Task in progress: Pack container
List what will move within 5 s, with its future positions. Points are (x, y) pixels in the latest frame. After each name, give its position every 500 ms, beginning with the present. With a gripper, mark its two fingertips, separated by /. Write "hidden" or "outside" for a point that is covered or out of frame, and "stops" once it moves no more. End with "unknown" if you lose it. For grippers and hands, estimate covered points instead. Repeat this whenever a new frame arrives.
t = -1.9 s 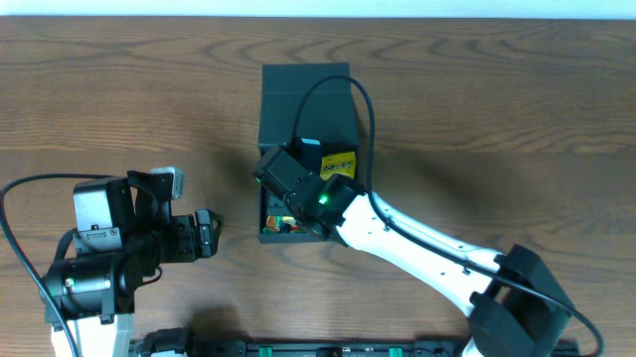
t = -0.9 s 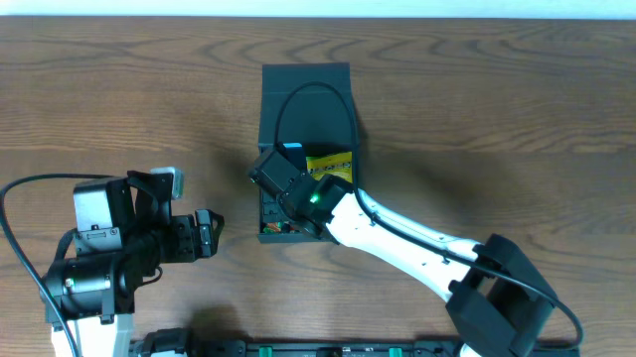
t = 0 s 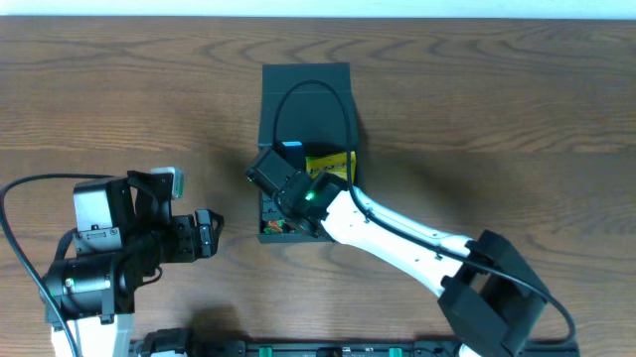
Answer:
robot's left gripper: (178, 223)/(221, 221) (178, 223)/(221, 221) (178, 223)/(221, 221) (178, 223)/(221, 221) (186, 221)/(213, 220) (196, 205)/(197, 205) (200, 204)/(200, 203) (200, 202)/(201, 202) (221, 170)/(222, 169) (245, 142)/(246, 141) (259, 133)/(259, 132)
robot's right gripper: (270, 198)/(289, 196) (274, 208)/(293, 206) (275, 207)/(298, 203) (278, 189)/(295, 184) (373, 149)/(373, 149) (404, 166)/(404, 166) (378, 217)/(378, 217) (359, 229)/(359, 229) (376, 188)/(376, 188) (366, 148)/(366, 148) (364, 149)/(364, 149)

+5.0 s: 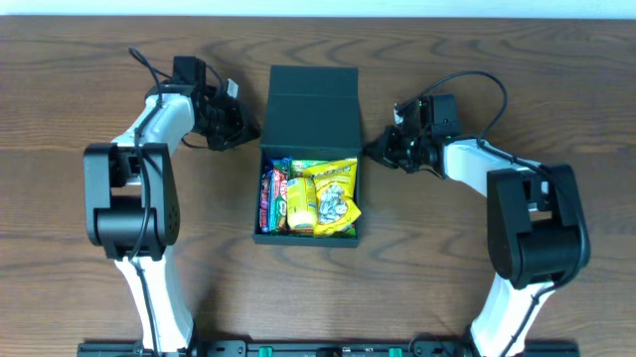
dark green box with hinged lid: (310, 157) (310, 157) (312, 141) (310, 179) (308, 206) (309, 195) stops
robot's left gripper: (259, 133)/(259, 132) (269, 123)/(270, 123) (273, 107)/(274, 107) (267, 107)/(268, 106) (250, 124)/(250, 124) (221, 180)/(222, 180) (219, 287)/(225, 291) (196, 307)/(245, 324) (181, 288)/(234, 305) (191, 220)/(240, 243) (200, 225)/(245, 243)
robot's right gripper: (364, 149)/(364, 149) (354, 129)/(354, 129) (351, 116)/(351, 116) (355, 105)/(355, 105) (365, 132)/(365, 132) (408, 196)/(408, 196) (430, 300)/(442, 292) (415, 326)/(453, 308) stops

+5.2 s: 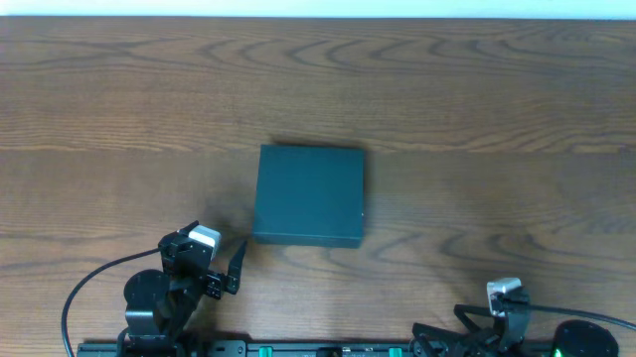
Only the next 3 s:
robot's right gripper: (415, 326)/(453, 309) (415, 326)/(453, 309) (433, 260)/(487, 237) (414, 269)/(460, 242) (408, 272)/(451, 246) stops

